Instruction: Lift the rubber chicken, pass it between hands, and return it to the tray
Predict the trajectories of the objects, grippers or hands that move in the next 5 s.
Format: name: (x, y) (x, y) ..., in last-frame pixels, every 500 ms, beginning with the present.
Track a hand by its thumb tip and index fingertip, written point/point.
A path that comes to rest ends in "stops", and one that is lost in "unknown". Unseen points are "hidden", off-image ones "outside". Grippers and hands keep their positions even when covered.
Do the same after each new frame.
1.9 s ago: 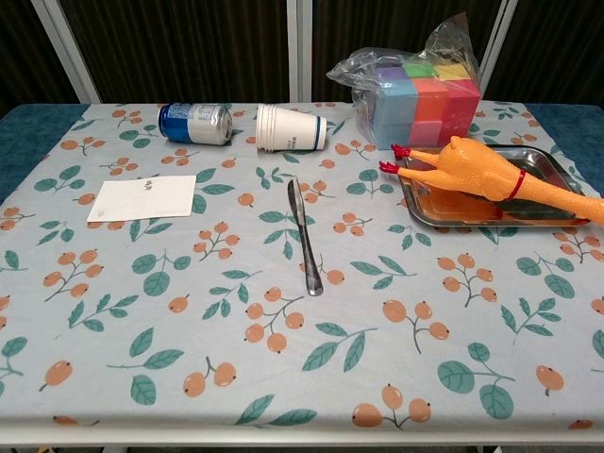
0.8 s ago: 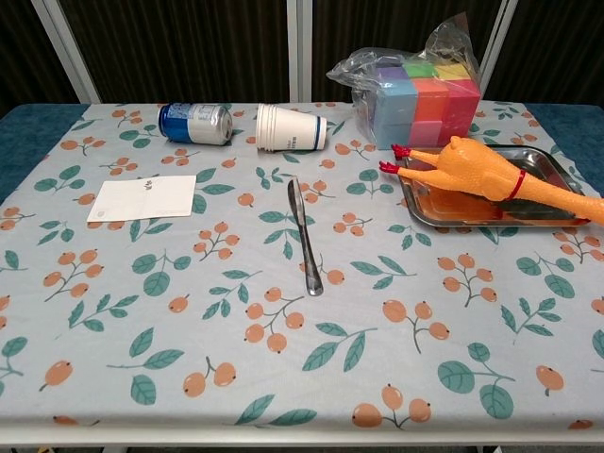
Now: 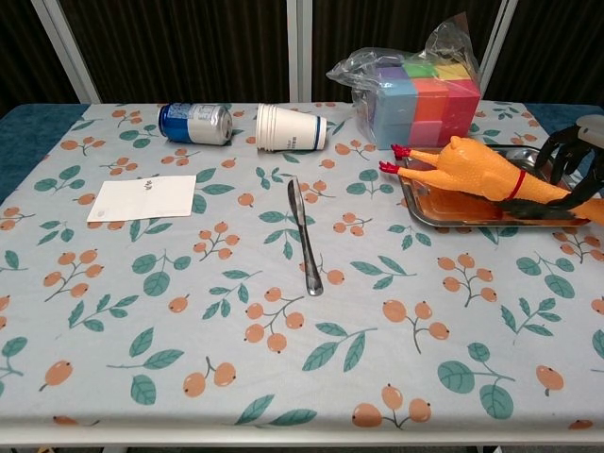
orange rubber chicken: (493, 177) (489, 172) (486, 135) (447, 102) (361, 83) (288, 73) (256, 103) (245, 111) (242, 113) (246, 114) (247, 114)
left robot hand: outside outside outside outside (77, 47)/(146, 12) (111, 53)/(180, 18) (158, 116)/(217, 84) (176, 135)/(213, 97) (190, 147)/(208, 105) (194, 145)/(207, 104) (192, 135)/(209, 100)
right robot hand: (548, 205)/(536, 168) (537, 196)/(526, 167) (534, 152)/(525, 122) (500, 105)/(487, 72) (421, 70)/(406, 36) (361, 45)/(339, 10) (316, 71)/(290, 50) (300, 80)/(270, 60) (297, 83)/(268, 63) (299, 89)/(271, 68) (299, 93)/(271, 72)

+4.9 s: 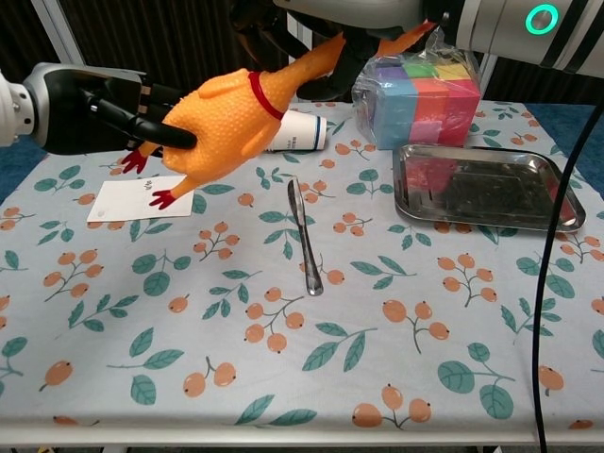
orange rubber chicken: (247, 114) (246, 116) (242, 121) (233, 122) (223, 123) (227, 116) (231, 113) (288, 96) (402, 77) (500, 117) (500, 151)
left robot hand: (193, 141)/(206, 103) (181, 96)/(227, 82) (195, 129)/(224, 94) (195, 151)/(216, 99) (204, 165)/(213, 113) (205, 148)/(206, 106) (202, 135)/(204, 99) (180, 129)/(199, 74) (140, 139)/(172, 64) (121, 148)/(151, 73) (118, 152)/(147, 76)
right robot hand: (299, 93)/(271, 72) (300, 91)/(271, 71) (293, 86)/(267, 65) (280, 81)/(255, 63) (268, 82)/(244, 62) (269, 97)/(245, 73) (287, 96)/(262, 72) (341, 76)/(326, 46) (458, 71)/(476, 32) (562, 126)/(570, 92) (550, 165)/(555, 139)

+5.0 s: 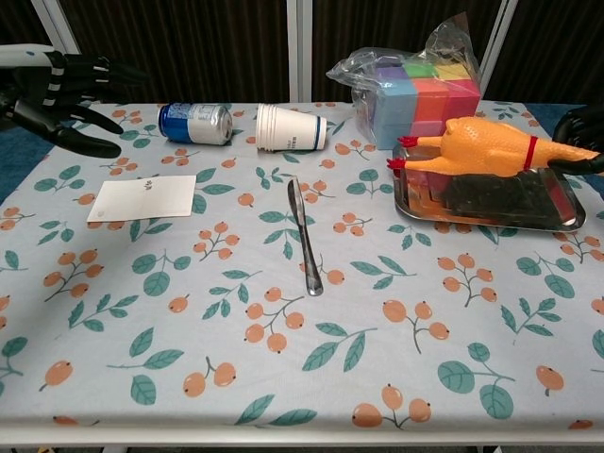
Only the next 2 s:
orange rubber chicken: (500, 151) (498, 169) (496, 180) stops
left robot hand: (118, 152)/(147, 76) (116, 153)/(145, 78) (99, 154)/(127, 76) (74, 154)/(102, 72) outside
right robot hand: (550, 165)/(555, 139) (555, 189)/(550, 139) (572, 189)/(557, 127) (595, 167)/(572, 110) outside

